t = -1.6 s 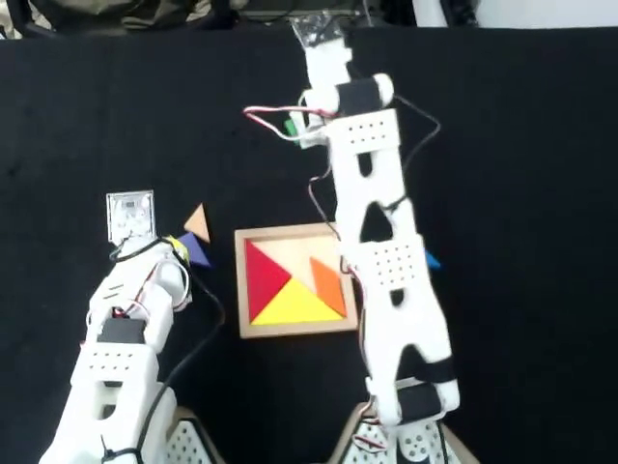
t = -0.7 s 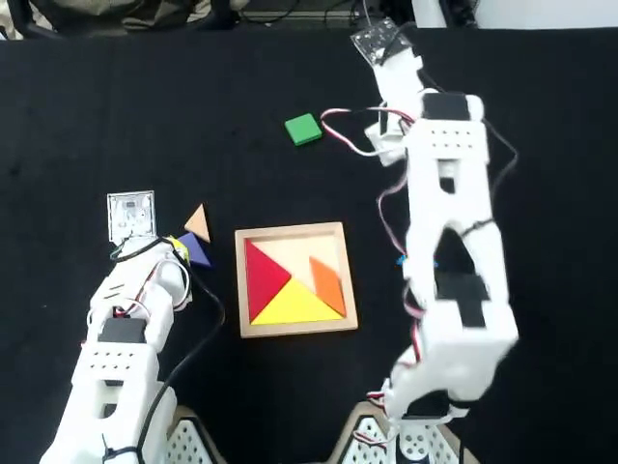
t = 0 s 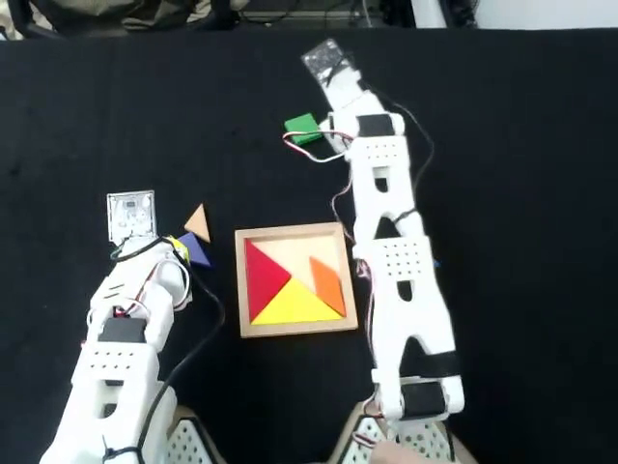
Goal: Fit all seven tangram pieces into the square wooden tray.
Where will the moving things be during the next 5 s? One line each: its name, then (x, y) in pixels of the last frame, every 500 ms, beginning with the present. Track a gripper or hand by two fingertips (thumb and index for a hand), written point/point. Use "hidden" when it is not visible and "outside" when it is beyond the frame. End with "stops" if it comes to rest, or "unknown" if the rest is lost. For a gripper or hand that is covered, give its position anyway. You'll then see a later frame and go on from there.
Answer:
left gripper: (153, 259)/(179, 243) (186, 217)/(213, 203) (220, 174)/(248, 162) (198, 112)/(223, 100) (201, 83)/(221, 66) (172, 104)/(195, 87) (200, 126)/(222, 113) (270, 134)/(294, 126) (300, 136)/(326, 129) (291, 139)/(318, 130) (284, 141)/(312, 131)
right gripper: (363, 133)/(347, 143) (381, 131)/(365, 140) (400, 130)/(382, 136) (409, 157)/(390, 159) (408, 169)/(390, 170) (408, 170)/(390, 171) (408, 170)/(390, 171) (428, 170)/(410, 169) (441, 171)/(422, 169) stops
hand on the left: outside outside outside (154, 462)/(209, 453) (188, 462)/(228, 412) outside outside outside outside outside outside

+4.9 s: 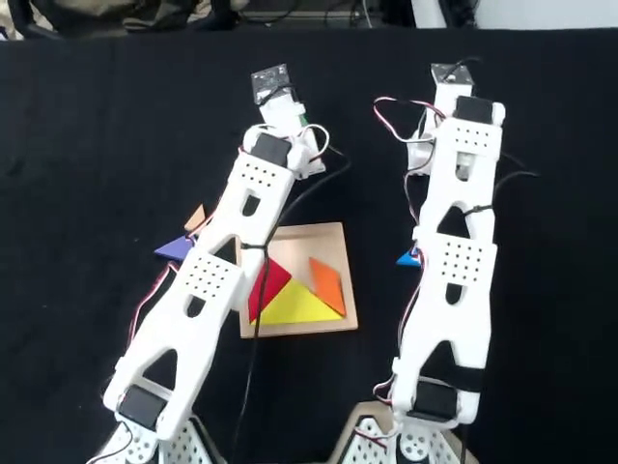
green square piece: (303, 129) hidden hidden (291, 124) hidden hidden (291, 123) (290, 122) (289, 121) (289, 121) hidden
left gripper: (284, 142)/(312, 131) (285, 136)/(313, 129) (287, 130)/(315, 127) (286, 131)/(313, 129) (291, 124)/(322, 122) (298, 124)/(332, 125) (302, 132)/(336, 137) (297, 130)/(330, 137) (290, 130)/(319, 134) (289, 131)/(317, 135) (298, 133)/(326, 141)

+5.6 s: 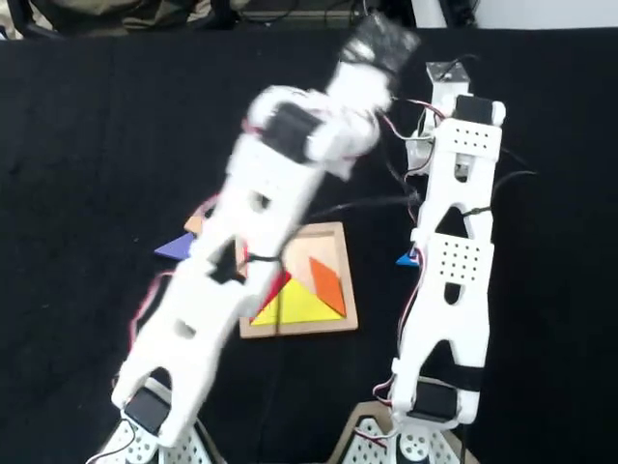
left gripper: (308, 134)/(338, 148) (269, 130)/(297, 138) (231, 126)/(255, 127) (199, 123)/(221, 119) (214, 129)/(233, 119) (211, 129)/(230, 118) (201, 99)/(221, 83) (199, 89)/(216, 72) (192, 98)/(206, 83) (140, 93)/(150, 74) (133, 118)/(143, 99)
right gripper: (436, 174)/(418, 173) (435, 176)/(417, 175) (434, 178)/(415, 177) (433, 180)/(414, 179) (433, 180)/(414, 179) (433, 180)/(414, 179) (433, 180)/(414, 179) (433, 180)/(414, 179) (428, 177)/(409, 177) (402, 155)/(384, 157) (377, 106)/(358, 109)
hand on the left: outside outside outside outside outside outside outside (98, 462)/(123, 457) (56, 462)/(81, 454) (50, 458)/(75, 440) outside

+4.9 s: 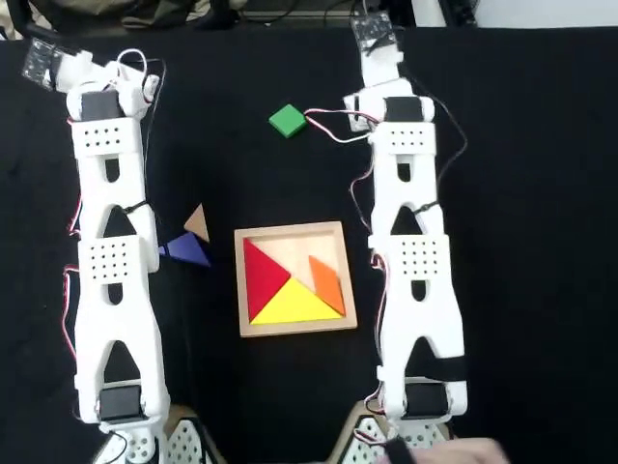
left gripper: (132, 115)/(142, 96) (138, 131)/(148, 112) (156, 137)/(167, 118) (159, 142)/(170, 123) (159, 142)/(170, 123) (159, 142)/(170, 123) (159, 142)/(170, 123) (159, 142)/(170, 123) (159, 142)/(170, 123) (159, 143)/(170, 123) (142, 148)/(153, 128)
right gripper: (381, 107)/(363, 110) (357, 100)/(339, 103) (346, 100)/(326, 102) (341, 99)/(323, 97) (339, 94)/(324, 88) (341, 90)/(327, 84) (343, 69)/(332, 61) (343, 66)/(333, 58) (358, 61)/(348, 53) (355, 86)/(344, 75) (294, 108)/(282, 97)
hand on the right: (415, 462)/(380, 458) (394, 462)/(370, 439) (377, 462)/(357, 449) (365, 462)/(351, 441) (367, 462)/(328, 450) (363, 462)/(340, 444) (371, 462)/(341, 438) (393, 461)/(354, 428) (393, 462)/(358, 441) outside outside

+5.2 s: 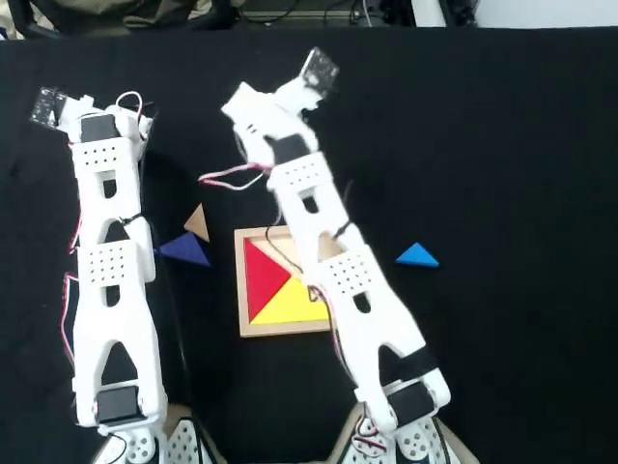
left gripper: (130, 151)/(141, 130) (106, 156)/(115, 135) (92, 160)/(99, 137) (92, 160)/(99, 137) (98, 143)/(111, 122) (105, 127)/(122, 107) (79, 109)/(100, 86) (64, 146)/(86, 127) (108, 225)/(145, 210) (145, 257)/(192, 236) (160, 269)/(212, 237)
right gripper: (261, 111)/(249, 100) (250, 108)/(239, 96) (253, 118)/(242, 106) (276, 149)/(264, 137) (332, 105)/(318, 91) (388, 62)/(373, 45) (490, 72)/(470, 56) (492, 113)/(466, 100) (438, 208)/(413, 207) (407, 236)/(384, 240) (402, 245)/(380, 251)

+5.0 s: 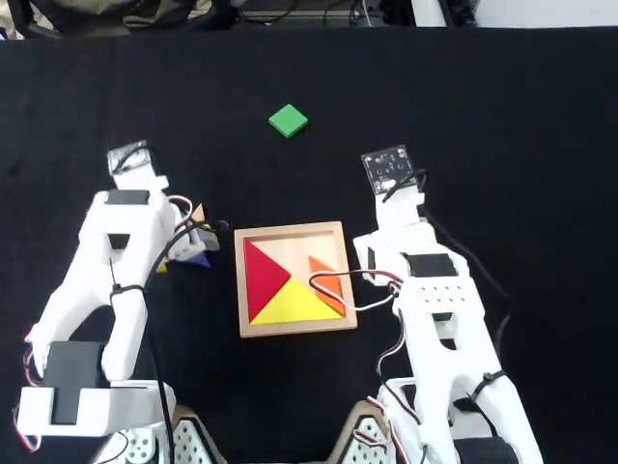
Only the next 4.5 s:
purple triangle piece: (184, 250) (177, 254) (168, 254) (160, 252) (159, 252) (159, 252) (164, 255) (174, 261) stops
small tan triangle piece: (198, 224) (198, 224) (198, 224) (198, 224) (198, 224) (198, 224) (198, 224) (198, 224) (199, 221) (204, 211)
left gripper: (161, 270)/(213, 237) (151, 278)/(201, 244) (147, 278)/(189, 240) (147, 272)/(177, 227) (146, 272)/(168, 222) (146, 272)/(167, 221) (146, 267)/(163, 227) (151, 264)/(175, 232) (167, 276)/(222, 216) (160, 287)/(212, 226)

